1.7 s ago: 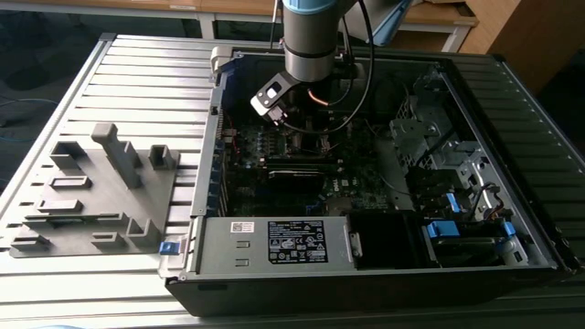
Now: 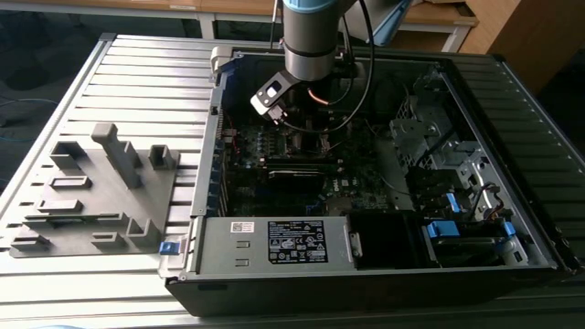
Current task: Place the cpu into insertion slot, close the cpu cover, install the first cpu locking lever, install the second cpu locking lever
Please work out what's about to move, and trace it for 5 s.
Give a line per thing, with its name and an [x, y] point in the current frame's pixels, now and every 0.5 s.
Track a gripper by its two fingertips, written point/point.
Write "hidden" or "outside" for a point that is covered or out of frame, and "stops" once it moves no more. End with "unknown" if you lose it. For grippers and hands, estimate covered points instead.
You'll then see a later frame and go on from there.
gripper: [308, 156]/[307, 134] [309, 152]/[307, 130] [309, 149]/[308, 127] [309, 149]/[308, 127] [309, 148]/[308, 130] [309, 144]/[308, 134] stops

